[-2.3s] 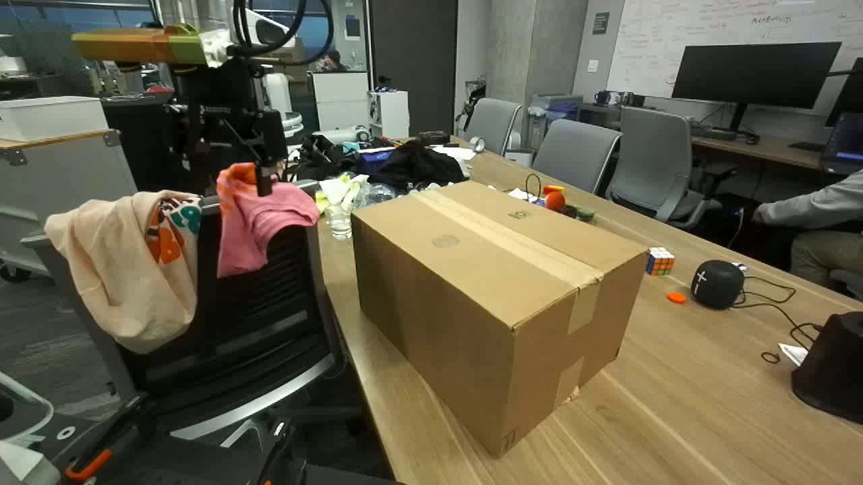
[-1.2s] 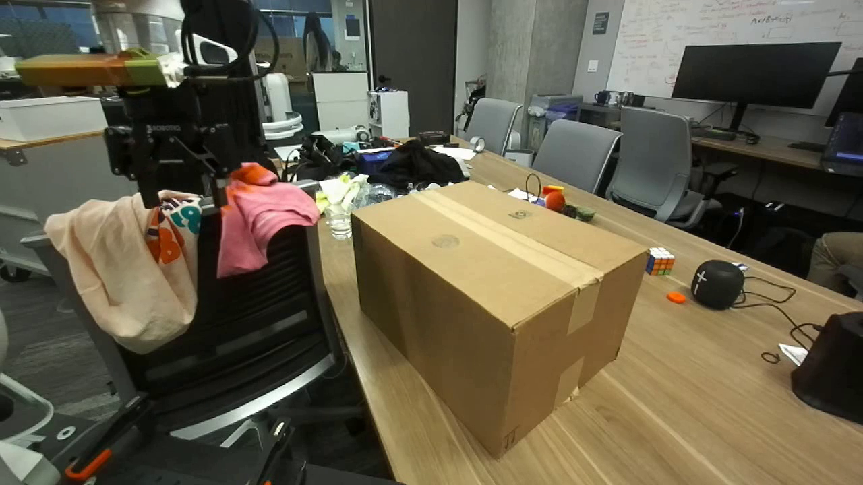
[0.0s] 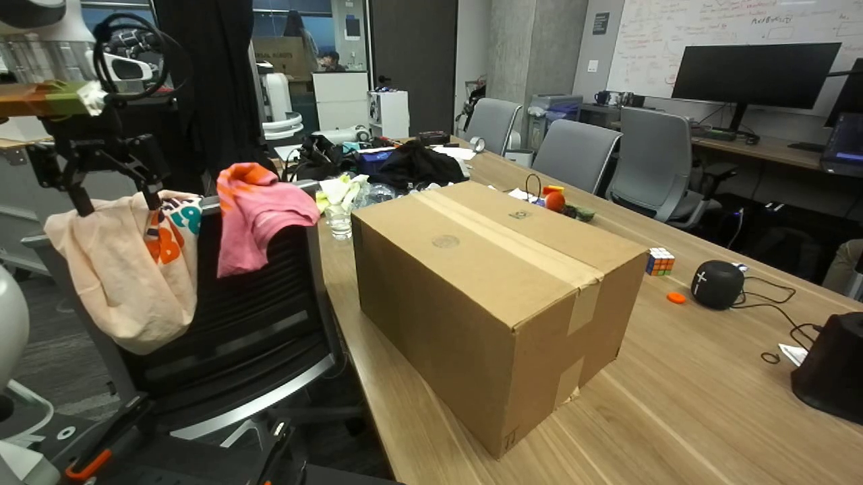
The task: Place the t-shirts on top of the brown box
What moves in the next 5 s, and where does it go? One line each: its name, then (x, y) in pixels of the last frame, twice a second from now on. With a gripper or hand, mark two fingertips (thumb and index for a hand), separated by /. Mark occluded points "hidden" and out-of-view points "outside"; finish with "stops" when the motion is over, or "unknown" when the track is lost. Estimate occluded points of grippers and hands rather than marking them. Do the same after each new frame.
peach t-shirt with colorful print: (129, 264) (129, 265) (127, 267) (121, 269) (127, 263) (158, 228) (187, 172) (225, 141) (268, 126) (337, 123) (412, 121)
gripper: (155, 207)/(91, 212) (136, 213)/(71, 218) (137, 220)/(74, 226) (122, 220)/(94, 223) (123, 217)/(111, 218) (172, 172)/(161, 173) (215, 115)/(206, 116) (249, 77)/(240, 78) (292, 69)/(285, 70) (355, 66)/(349, 66) (412, 57)/(407, 57)

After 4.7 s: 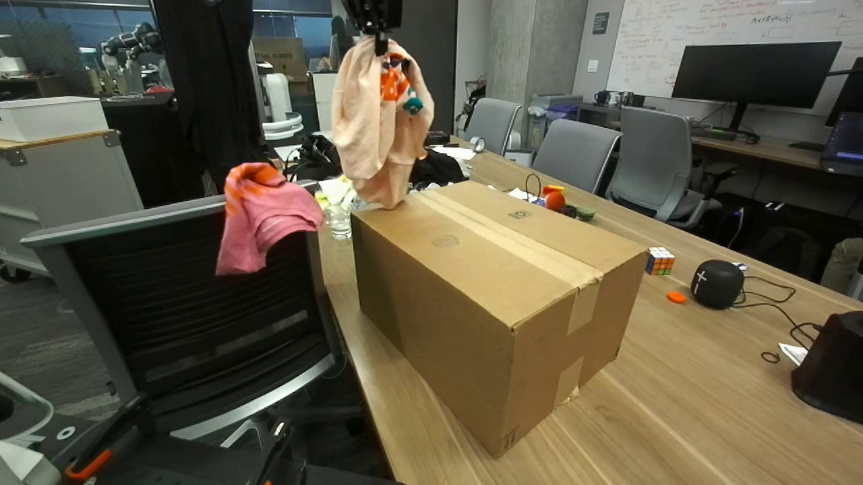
peach t-shirt with colorful print: (380, 120) (440, 122) (498, 145) (494, 220) stops
gripper: (382, 59)/(376, 60) (443, 56)/(438, 57) (494, 59)/(489, 62) (481, 68)/(464, 77) (392, 89)/(367, 103) (290, 115)/(255, 131) (196, 163)/(146, 182) (165, 175)/(111, 196) (183, 162)/(132, 180) (225, 146)/(182, 167) (255, 146)/(219, 170)

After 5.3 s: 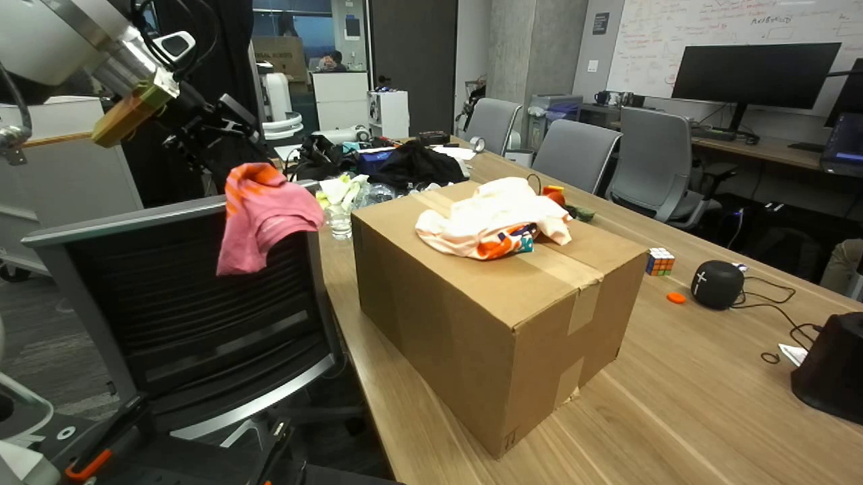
pink t-shirt with orange print: (263, 216) (268, 216) (273, 217) (278, 203) (293, 162) (325, 140) (392, 132) (428, 129) (442, 142) (438, 178) (434, 213)
human hand: outside outside outside outside outside outside outside outside (825, 191)/(815, 199) (792, 205)/(784, 212) (758, 218)/(752, 225)
gripper: (262, 153)/(227, 176) (270, 164)/(240, 184) (269, 175)/(259, 182) (272, 172)/(268, 174) (292, 117)/(289, 119) (325, 93)/(322, 95) (394, 92)/(391, 94) (448, 71)/(445, 73) (455, 86)/(444, 92) (447, 91)/(426, 105) (396, 122)/(367, 132)

